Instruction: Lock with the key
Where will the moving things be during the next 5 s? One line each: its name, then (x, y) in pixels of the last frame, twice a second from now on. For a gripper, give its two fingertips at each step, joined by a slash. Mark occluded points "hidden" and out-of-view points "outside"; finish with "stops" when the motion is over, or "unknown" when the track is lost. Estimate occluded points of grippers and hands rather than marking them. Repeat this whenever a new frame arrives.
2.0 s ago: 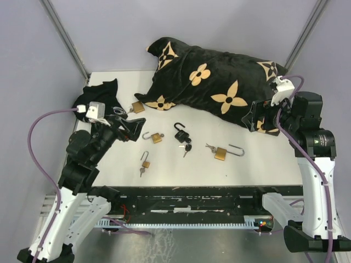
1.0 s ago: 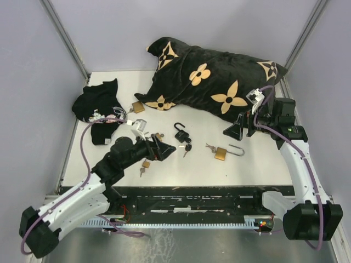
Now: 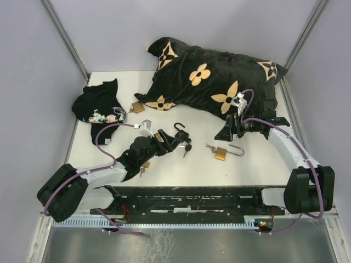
medium brass padlock: (154, 138) (154, 138) (154, 138) (154, 138) hidden hidden hidden hidden hidden (195, 144) (201, 143)
robot's left gripper: (169, 144)/(179, 140) (164, 138)/(173, 134) (145, 136)/(154, 132) (147, 135)/(158, 132) (151, 137)/(162, 136) (151, 141)/(161, 140) (152, 139)/(162, 138) (154, 140)/(162, 140) (169, 141)/(176, 142) (194, 144)/(201, 149) (200, 142)/(207, 146)
robot's right gripper: (215, 137)/(223, 132) (213, 139)/(222, 135) (212, 140)/(221, 136) (212, 140)/(220, 135) (212, 140)/(221, 135) (212, 139)/(221, 135) (212, 139)/(221, 135) (211, 138)/(219, 134) (206, 137)/(212, 138) (203, 138)/(209, 140) (201, 142)/(204, 143)

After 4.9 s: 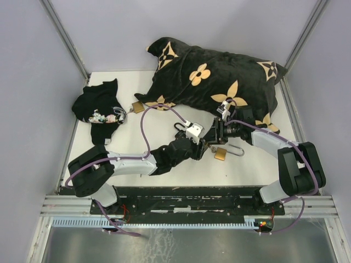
medium brass padlock: (201, 144) (202, 142) (202, 140) (208, 149) (211, 156) (211, 159) (211, 160) (211, 160) (210, 160) (211, 161) (211, 163)
robot's left gripper: (200, 142)/(207, 147) (200, 141)/(209, 147) (188, 148)/(197, 156) (172, 147)/(181, 158) (190, 147)/(194, 167) (202, 151)/(203, 163) (204, 154)/(204, 157) (206, 159)/(206, 161) (205, 159)/(206, 162) (196, 157)/(199, 168) (198, 159)/(200, 169)
robot's right gripper: (201, 141)/(205, 143) (202, 142)/(203, 142) (202, 141)/(203, 141) (210, 150)/(210, 148) (214, 160)/(214, 157) (214, 163)/(213, 160) (214, 164)/(213, 161) (213, 161)/(212, 159) (212, 160)/(212, 157) (214, 162)/(213, 159) (214, 163)/(213, 161)

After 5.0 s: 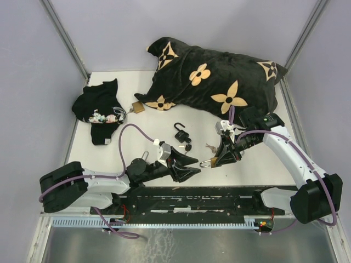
robot's left gripper: (198, 160)/(201, 169) (204, 162)/(205, 165) (206, 164)/(206, 166) (206, 162)/(207, 167) (204, 162)/(205, 165) (204, 164)/(205, 166) (207, 166)/(207, 166) (203, 162)/(203, 162) (202, 161)/(202, 161) (202, 159)/(202, 159) (203, 159)/(203, 159)
robot's right gripper: (214, 164)/(213, 161) (214, 163)/(213, 161) (214, 163)/(213, 161) (214, 163)/(213, 161) (214, 164)/(213, 161) (214, 164)/(213, 161) (215, 164)/(214, 161) (213, 166)/(210, 157) (214, 161)/(211, 152) stops

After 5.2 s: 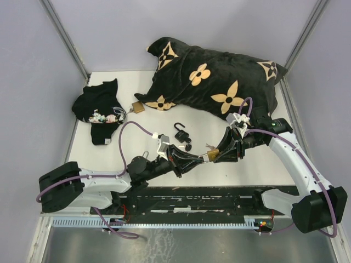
medium brass padlock: (211, 156) (211, 156) (212, 154) (213, 152) (211, 150) (208, 151) (206, 152) (202, 153) (198, 155) (194, 155) (189, 155)
robot's left gripper: (203, 158)/(203, 158) (204, 159)/(204, 159) (206, 157)/(206, 157) (209, 155)/(209, 155) (210, 148)/(210, 148) (199, 153)/(201, 160) (199, 155)/(203, 162) (204, 156)/(204, 156) (200, 157)/(200, 157) (179, 153)/(179, 153) (169, 149)/(169, 149)
robot's right gripper: (213, 160)/(211, 154) (213, 159)/(212, 156) (213, 157)/(212, 154) (213, 156)/(212, 153) (211, 150)/(211, 147) (209, 154)/(209, 151) (209, 153)/(209, 151) (210, 155)/(209, 152) (211, 159)/(208, 147) (209, 152)/(212, 139) (207, 151)/(209, 140)

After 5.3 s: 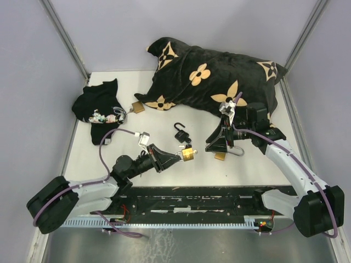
medium brass padlock: (186, 155) (191, 151) (193, 151) (194, 151) (189, 151) (171, 135) (135, 132) (126, 139) (125, 142) stops
single silver key: (195, 152) (201, 148) (203, 148) (203, 149) (201, 150) (201, 149) (176, 139) (145, 143) (136, 144) hidden hidden
robot's left gripper: (180, 157)/(180, 157) (187, 152)/(187, 152) (187, 152)/(187, 152) (188, 153)/(188, 153) (183, 152)/(183, 152) (166, 138)/(166, 138) (133, 135)/(133, 135) (123, 141)/(123, 141) (115, 149)/(120, 138) (125, 142)/(131, 135) (146, 150)/(156, 147)
robot's right gripper: (205, 149)/(206, 141) (203, 150)/(203, 145) (203, 150)/(202, 148) (203, 150)/(202, 149) (203, 150)/(203, 150) (203, 149)/(203, 149) (180, 140)/(180, 140) (145, 144)/(145, 144) (139, 140)/(143, 138) (165, 139)/(167, 133) (205, 145)/(207, 137)

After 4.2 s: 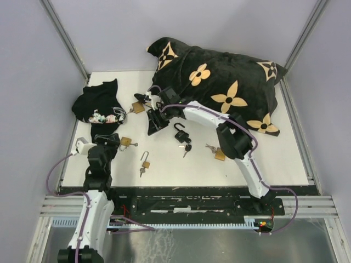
small long-shackle brass padlock with keys: (145, 164) (145, 164) (145, 164) (145, 164) (145, 164) (145, 164) (146, 164) (152, 162) (163, 158) (185, 152) (194, 140)
robot's left gripper: (111, 146)/(116, 135) (134, 143)/(141, 137) (143, 155)/(156, 153) (137, 157)/(151, 157) (141, 163)/(151, 164) (142, 162)/(150, 162) (144, 164)/(151, 164) (146, 163)/(151, 163) (162, 155)/(167, 155) (185, 151)/(187, 151) (195, 139)/(197, 137)
robot's right gripper: (148, 134)/(153, 132) (185, 149)/(186, 141) (208, 141)/(211, 133) (208, 143)/(210, 136) (208, 143)/(210, 136) (208, 143)/(210, 136) (208, 143)/(210, 136) (207, 143)/(210, 136) (203, 142)/(206, 137) (199, 145)/(203, 137) (198, 142)/(203, 131)

